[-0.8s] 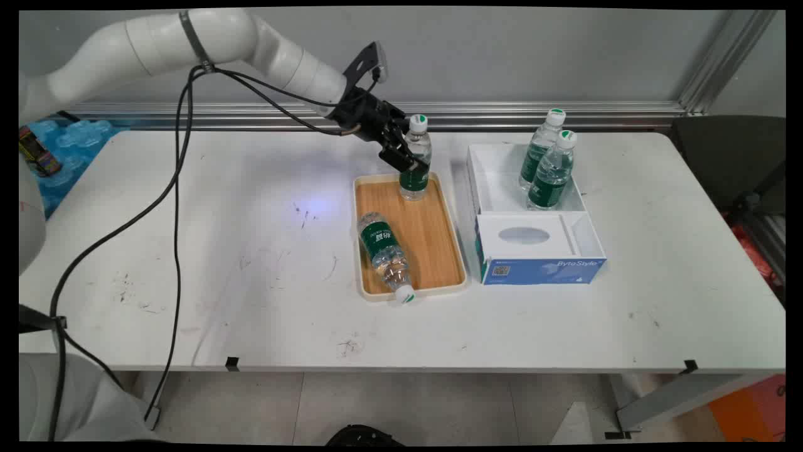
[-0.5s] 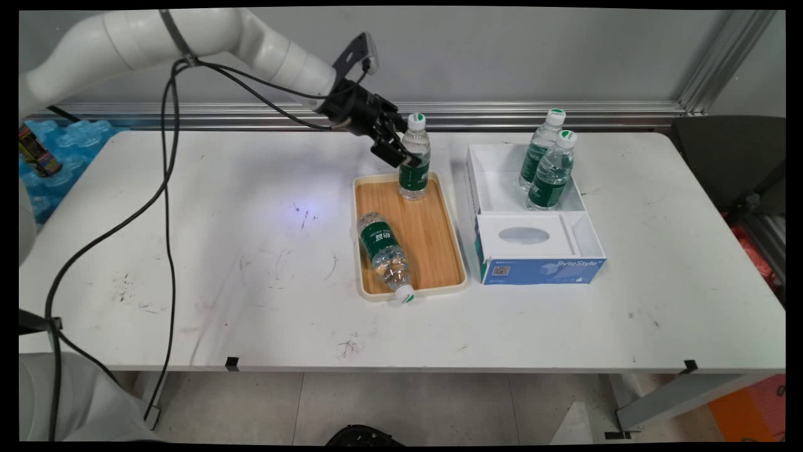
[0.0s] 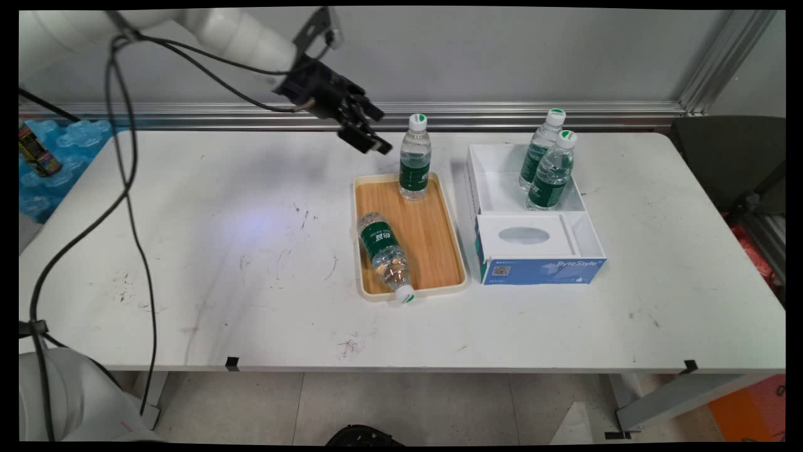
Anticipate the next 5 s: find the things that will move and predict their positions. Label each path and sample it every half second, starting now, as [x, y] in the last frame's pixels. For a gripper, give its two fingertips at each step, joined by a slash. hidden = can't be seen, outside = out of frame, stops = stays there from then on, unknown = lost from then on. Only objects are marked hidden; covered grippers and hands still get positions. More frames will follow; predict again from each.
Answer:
black robot gripper: [389, 149]/[381, 116] [350, 133]/[344, 98] [373, 121]/[364, 85] [424, 123]/[411, 87] [490, 143]/[475, 112] [535, 163]/[523, 136] [559, 175]/[549, 147] [570, 180]/[560, 151] [569, 176]/[560, 154] [565, 180]/[558, 158] [568, 172]/[560, 149]

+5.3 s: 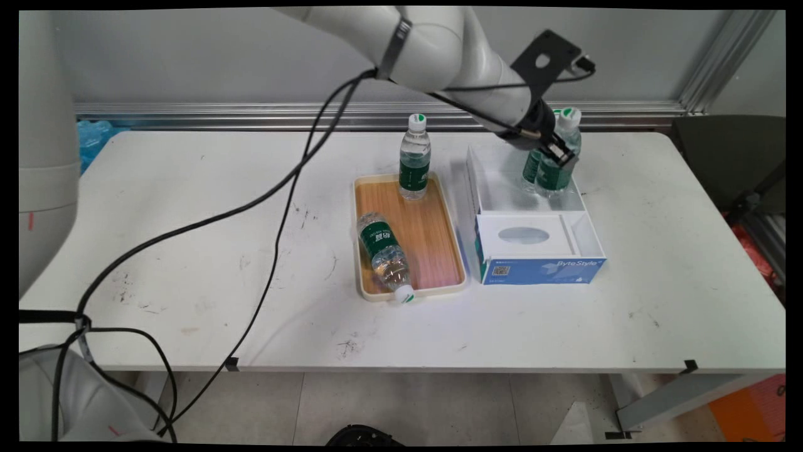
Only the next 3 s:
water bottle with green label: [558, 154] [544, 131] [498, 127] [450, 138] [422, 161] [430, 182] [438, 195]
black robot gripper: [573, 162]/[563, 139] [558, 140]/[549, 117] [508, 136]/[501, 113] [457, 147]/[451, 123] [429, 171]/[425, 146] [435, 192]/[431, 167] [443, 205]/[439, 180]

